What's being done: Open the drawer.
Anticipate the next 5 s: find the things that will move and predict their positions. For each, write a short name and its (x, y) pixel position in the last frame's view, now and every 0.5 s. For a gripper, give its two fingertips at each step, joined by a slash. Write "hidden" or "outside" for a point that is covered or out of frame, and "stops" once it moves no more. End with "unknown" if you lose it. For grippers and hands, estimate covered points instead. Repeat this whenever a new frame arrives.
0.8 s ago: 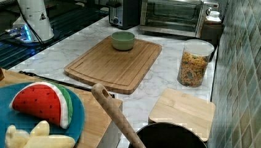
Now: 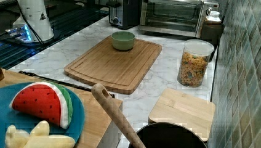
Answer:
wooden drawer with black handle: (42, 112) (42, 112) (42, 112) (42, 112) (42, 112) (42, 112) (42, 112) (42, 112) (42, 112) (42, 112) (46, 108)
black robot gripper: outside outside outside (87, 53)/(103, 44) (81, 67)/(97, 56) (75, 75)/(93, 65) (70, 83)/(88, 74) (67, 89)/(87, 81) (66, 93)/(88, 86) (65, 96)/(88, 91) (71, 93)/(93, 87)

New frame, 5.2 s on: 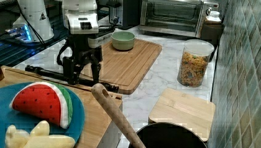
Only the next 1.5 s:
wooden drawer with black handle: (48, 106) (59, 95) (70, 83) (80, 74)
black robot gripper: (74, 90)/(96, 85) (84, 79)/(103, 74) (94, 68)/(109, 64) (102, 58)/(115, 55)

